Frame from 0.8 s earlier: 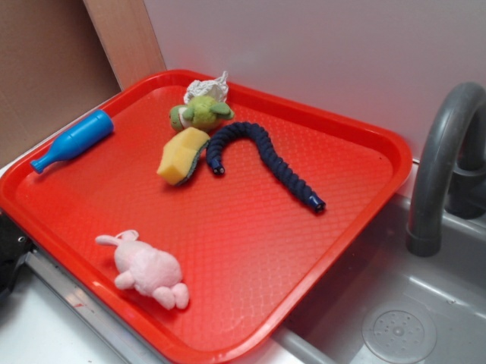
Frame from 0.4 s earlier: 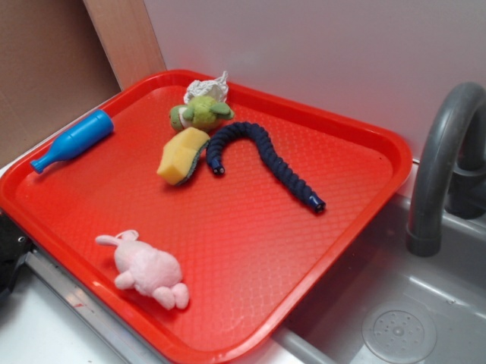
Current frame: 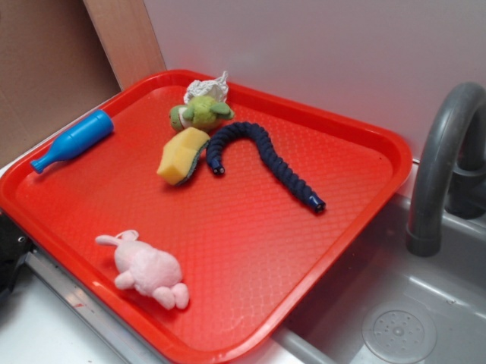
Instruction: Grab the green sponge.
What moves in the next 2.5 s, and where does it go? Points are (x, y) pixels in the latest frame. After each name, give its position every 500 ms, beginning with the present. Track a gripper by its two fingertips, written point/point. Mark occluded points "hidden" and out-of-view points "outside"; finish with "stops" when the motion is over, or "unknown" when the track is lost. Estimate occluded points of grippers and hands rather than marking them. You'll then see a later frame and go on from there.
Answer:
yellow and green sponge: (183, 155) (183, 155) (183, 155) (178, 154) (171, 152) (163, 151)
robot's right gripper: outside outside/(53, 66) (71, 122)/(121, 108) (137, 173)/(179, 158) (151, 183)/(189, 174) (155, 181)/(175, 178)

